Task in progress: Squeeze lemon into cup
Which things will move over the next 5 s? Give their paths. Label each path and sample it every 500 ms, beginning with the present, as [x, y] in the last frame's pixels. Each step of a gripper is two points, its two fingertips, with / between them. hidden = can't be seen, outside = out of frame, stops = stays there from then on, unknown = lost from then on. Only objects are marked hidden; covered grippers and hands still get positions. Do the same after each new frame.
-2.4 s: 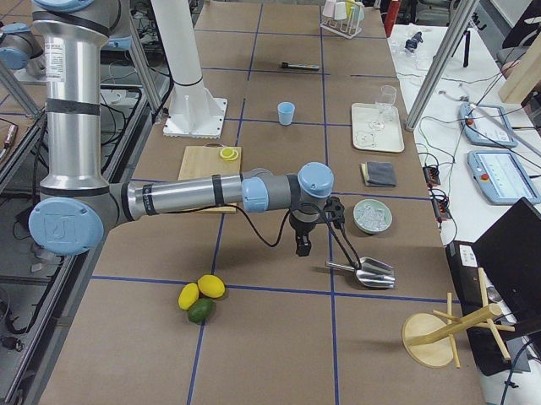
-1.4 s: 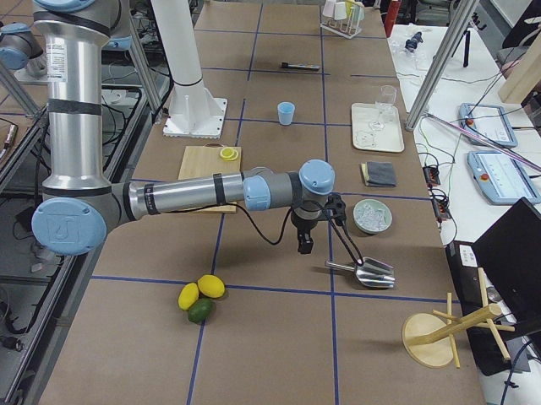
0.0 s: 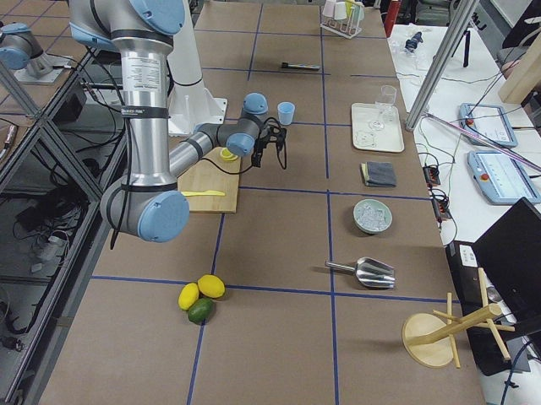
yellow lemon slice: [227, 152] [227, 152] [227, 152] [228, 152] [228, 152] [229, 153] [230, 152] [231, 151] [236, 146] [242, 140] [248, 134]
robot's right gripper: [266, 150]/[261, 168] [240, 141]/[233, 157] [231, 142]/[224, 157] [230, 147]/[223, 161] [230, 147]/[222, 161] [229, 150]/[224, 161] [229, 149]/[225, 158] [230, 148]/[226, 156] [233, 145]/[228, 154] [240, 140]/[235, 150] [249, 130]/[244, 140]

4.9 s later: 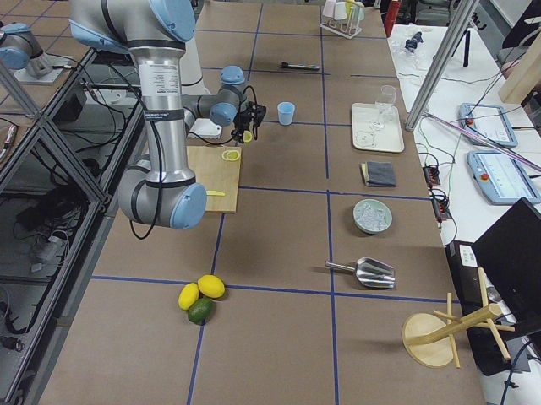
yellow lemon slice: [247, 136] [254, 127] [268, 116] [282, 104] [292, 97] hidden hidden hidden hidden hidden hidden
robot's left gripper: outside outside outside outside outside outside outside outside [317, 12]/[316, 18] [321, 35]/[318, 41] [314, 56]/[313, 63]
robot's right gripper: [246, 134]/[241, 143] [258, 119]/[252, 129] [271, 108]/[266, 118] [286, 99]/[280, 109] [294, 94]/[288, 103] [292, 97]/[286, 106] [289, 98]/[283, 108] [290, 96]/[282, 110] [292, 111]/[287, 127] [297, 135]/[294, 151] [296, 147]/[295, 165]

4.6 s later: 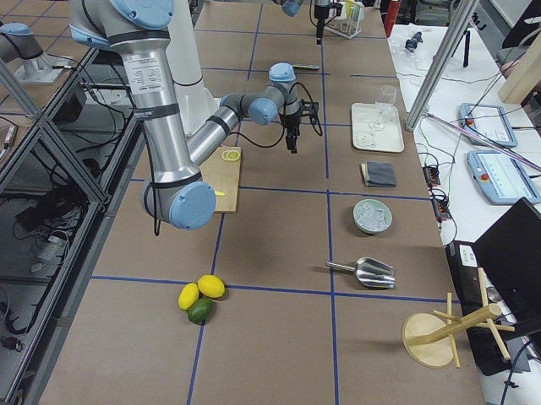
metal muddler with black tip: [300, 66] [300, 66] [300, 66] [300, 66] [300, 66] [300, 66] [304, 55] [307, 53] [309, 56] [310, 60] [305, 68]
robot's left gripper: [321, 39]/[319, 46] [313, 57]/[313, 64] [312, 59]/[311, 66] [311, 60]/[310, 68] [310, 62]/[309, 68] [310, 65]/[309, 68] [313, 56]/[312, 58] [319, 43]/[318, 45] [318, 48]/[317, 50] [321, 50]/[319, 52] [318, 57]/[316, 59]

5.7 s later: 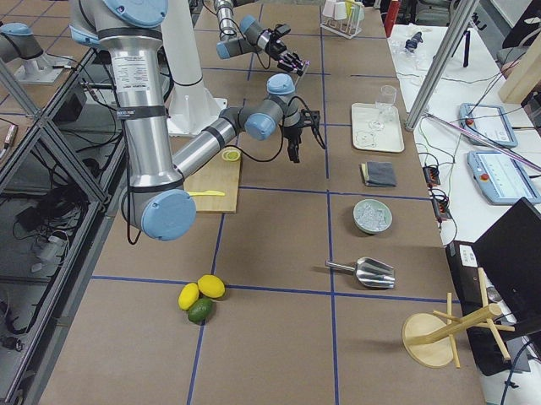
metal muddler with black tip: [298, 80] [297, 83] [296, 86] [295, 91] [295, 93] [294, 95] [299, 88] [305, 77] [311, 66] [317, 54] [309, 51]
robot's left gripper: [306, 70]/[303, 73] [305, 71]/[302, 73] [302, 77]/[299, 80] [302, 81]/[299, 84] [303, 85]/[300, 88] [303, 87]/[300, 89] [303, 77]/[299, 79] [311, 58]/[307, 61] [325, 52]/[321, 56] [328, 44]/[325, 47] [319, 42]/[317, 45]

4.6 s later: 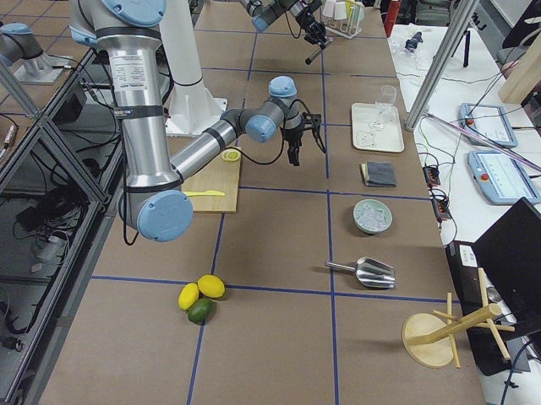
metal muddler with black tip: [319, 51] [306, 51] [294, 50] [294, 54] [295, 57] stops
robot's left gripper: [327, 43]/[324, 46] [316, 43]/[314, 46] [301, 48]/[300, 51] [302, 52]/[302, 55] [305, 56]/[305, 58] [304, 58]/[304, 60] [302, 60]/[302, 62] [303, 56]/[302, 63] [312, 38]/[310, 46] [320, 6]/[318, 13] outside
robot's right gripper: [299, 147]/[297, 165] [299, 148]/[297, 166] [300, 151]/[298, 169] [300, 153]/[298, 171] [300, 154]/[298, 171] [300, 154]/[298, 172] [300, 154]/[298, 172] [300, 154]/[298, 172] [306, 162]/[305, 180] [320, 200]/[323, 222] [323, 240]/[328, 267]

